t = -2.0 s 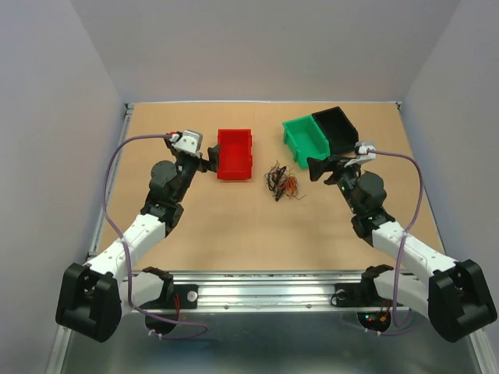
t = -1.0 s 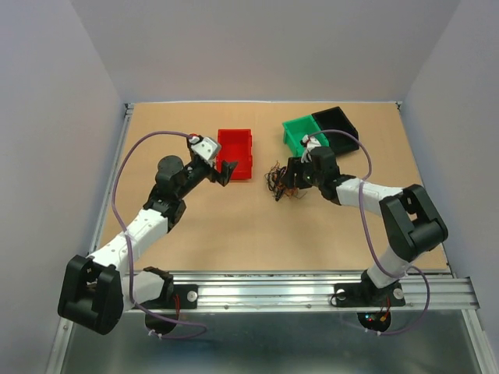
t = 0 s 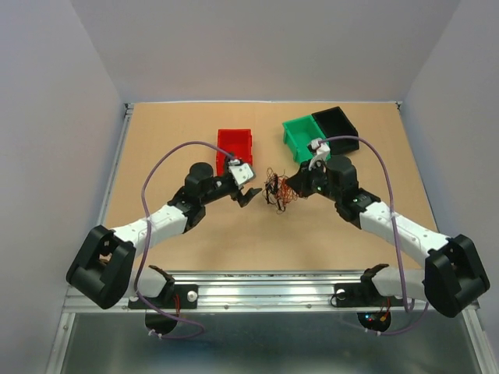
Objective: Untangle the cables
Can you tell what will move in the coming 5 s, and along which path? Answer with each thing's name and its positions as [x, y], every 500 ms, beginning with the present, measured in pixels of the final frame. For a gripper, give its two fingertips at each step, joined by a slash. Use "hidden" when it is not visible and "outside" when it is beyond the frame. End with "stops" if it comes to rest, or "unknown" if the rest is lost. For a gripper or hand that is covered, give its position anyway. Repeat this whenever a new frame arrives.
tangle of orange and black cables: [279, 190] [271, 199] [266, 206] [267, 207] [268, 206] [268, 207] [267, 205] [258, 206] [253, 204] stops
thin brown wire: [276, 187] [269, 196] [264, 203] [265, 204] [265, 203] [266, 201] [264, 189] [254, 166] [245, 159] [251, 178] [252, 180]
robot's left gripper: [250, 165]/[262, 188] [256, 170]/[264, 192] [262, 185]/[263, 187] [261, 183]/[265, 198] [261, 182]/[265, 199] [264, 191]/[264, 191] [263, 181]/[263, 181] [264, 115]/[264, 115] [238, 98]/[238, 98] [257, 140]/[257, 140] [259, 142]/[259, 142]
robot's right gripper: [284, 181]/[284, 181] [277, 189]/[277, 189] [269, 196]/[269, 196] [269, 197]/[269, 197] [269, 196]/[269, 196] [268, 194]/[269, 193] [259, 201]/[269, 191] [261, 191]/[261, 191] [263, 183]/[268, 178] [261, 191]/[269, 178] [252, 199]/[258, 185]

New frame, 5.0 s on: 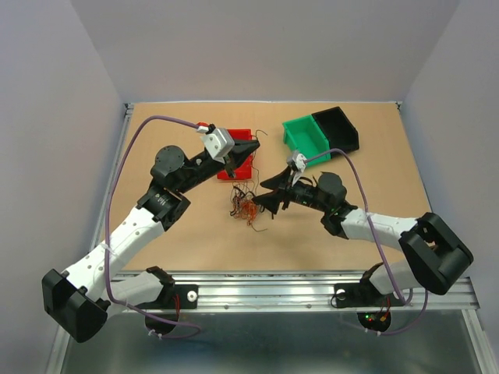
tangle of orange and black cables: [249, 205] [251, 205] [252, 205] [256, 208] [265, 214] [267, 212] [270, 204] [268, 198] [268, 195] [265, 196] [264, 196]
thin brown wire: [252, 180] [263, 180] [274, 181] [293, 184] [319, 176] [334, 158] [363, 114] [382, 95] [408, 101] [447, 132] [420, 148]
robot's left gripper: [259, 142]/[259, 142] [254, 135]/[254, 135] [228, 122]/[253, 138] [275, 154]/[284, 181] [302, 194]/[303, 203] [294, 182]/[295, 185] [291, 176]/[292, 179] [294, 177]/[295, 179] [301, 171]/[302, 173] [281, 181]/[283, 183] [277, 164]/[286, 175]
robot's right gripper: [252, 199]/[258, 185] [246, 192]/[246, 192] [273, 172]/[273, 172] [296, 173]/[296, 173] [304, 175]/[304, 175] [319, 156]/[319, 156] [348, 96]/[348, 96] [372, 73]/[372, 73] [397, 72]/[397, 72] outside [476, 82]/[476, 82]

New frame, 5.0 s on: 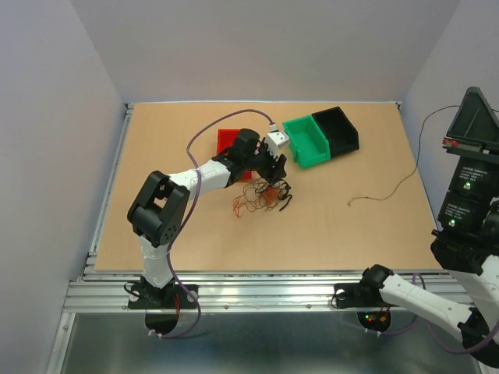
thin brown wire: [420, 148] [386, 101] [377, 86] [368, 78] [368, 79] [363, 78] [348, 84] [350, 89] [347, 106] [343, 118] [343, 126]
robot's left gripper: [277, 164]/[286, 175] [269, 155]/[280, 168] stops
robot's right gripper: [475, 82]/[475, 82] [375, 63]/[375, 63] [368, 48]/[368, 48] [363, 32]/[363, 32] [366, 34]/[366, 34] [356, 33]/[356, 33] [334, 43]/[334, 43] [344, 49]/[344, 49] [340, 76]/[340, 76] [334, 97]/[334, 97] [327, 107]/[327, 107]

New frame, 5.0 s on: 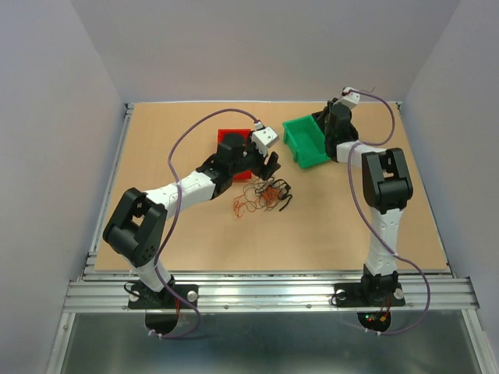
thin brown wire: [343, 126] [343, 132] [342, 134] [342, 151] [342, 153] [338, 148] [338, 148] [336, 155] stops
black bin: [337, 131] [327, 133] [328, 136] [331, 146] stops
robot's right gripper: [327, 107]/[327, 107] [328, 127]/[328, 127] [329, 136]/[329, 136] [335, 153]/[335, 153] [336, 147]/[336, 147] [323, 141]/[323, 141] [321, 139]/[321, 139] [323, 137]/[333, 140] [335, 155]/[348, 161] [342, 176]/[354, 182] [351, 178]/[351, 178]

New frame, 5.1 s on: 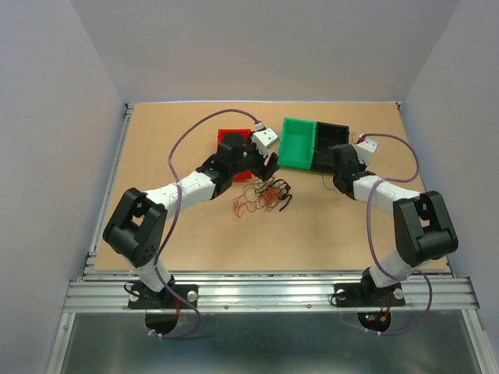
thin brown wire: [335, 157] [337, 143] [333, 135] [330, 125] [324, 124] [325, 125] [325, 125] [321, 116] [333, 109] [329, 120] [336, 129]
robot's right gripper: [352, 174]/[352, 174] [351, 144]/[351, 144] [339, 136]/[339, 136] [339, 114]/[339, 114] [332, 110]/[332, 110] [338, 117]/[338, 117] [340, 121]/[340, 121] [343, 105]/[343, 105] [356, 98]/[356, 98] [359, 111]/[359, 111] [357, 128]/[357, 128]

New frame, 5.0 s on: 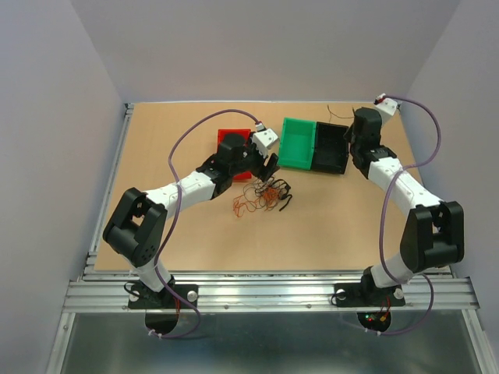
thin brown wire: [336, 129] [335, 140] [334, 150] [333, 151] [332, 151] [331, 151] stops
robot's left gripper: [268, 153]/[280, 167] [268, 153]/[280, 167] [286, 164]/[296, 181] [297, 109]/[308, 124] [317, 130]/[323, 138] [320, 136]/[321, 137] [303, 118]/[304, 119] [326, 111]/[326, 111] [331, 145]/[331, 145] [335, 148]/[335, 148] [335, 149]/[335, 149]
robot's right gripper: [357, 128]/[357, 128] [357, 137]/[357, 137] [354, 155]/[354, 155] [355, 163]/[355, 163] [354, 160]/[354, 160] [352, 156]/[352, 156] [351, 155]/[351, 155] [350, 155]/[350, 155] [349, 150]/[349, 150] [343, 137]/[343, 137] [339, 139]/[339, 139]

